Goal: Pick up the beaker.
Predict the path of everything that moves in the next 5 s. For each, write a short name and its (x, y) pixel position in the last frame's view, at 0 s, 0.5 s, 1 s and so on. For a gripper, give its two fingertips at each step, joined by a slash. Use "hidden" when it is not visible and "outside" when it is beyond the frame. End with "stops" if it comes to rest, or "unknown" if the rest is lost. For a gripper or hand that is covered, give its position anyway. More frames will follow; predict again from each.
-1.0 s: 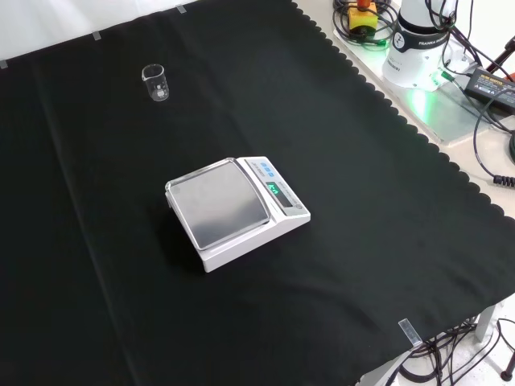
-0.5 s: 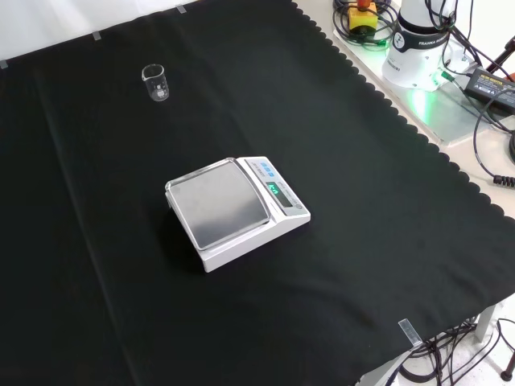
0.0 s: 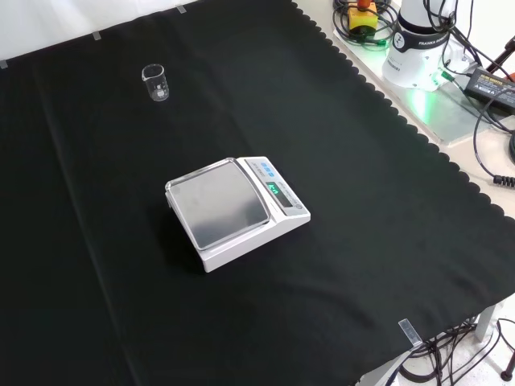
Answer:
white and black robot gripper: outside outside outside (118, 0)/(171, 16) (103, 10)/(157, 28) (102, 28)/(152, 45) (109, 44)/(153, 60) (118, 57)/(157, 73) (126, 69)/(162, 84) (133, 77)/(169, 90) (138, 79)/(172, 88)

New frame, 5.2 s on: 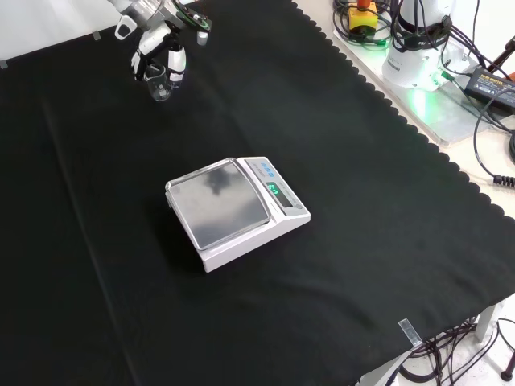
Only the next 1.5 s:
small clear glass beaker: (158, 83) (162, 84) (159, 80) (159, 68)
white and black robot gripper: (139, 80)/(173, 87) (142, 80)/(174, 84) (138, 76)/(172, 80) (136, 64)/(171, 68)

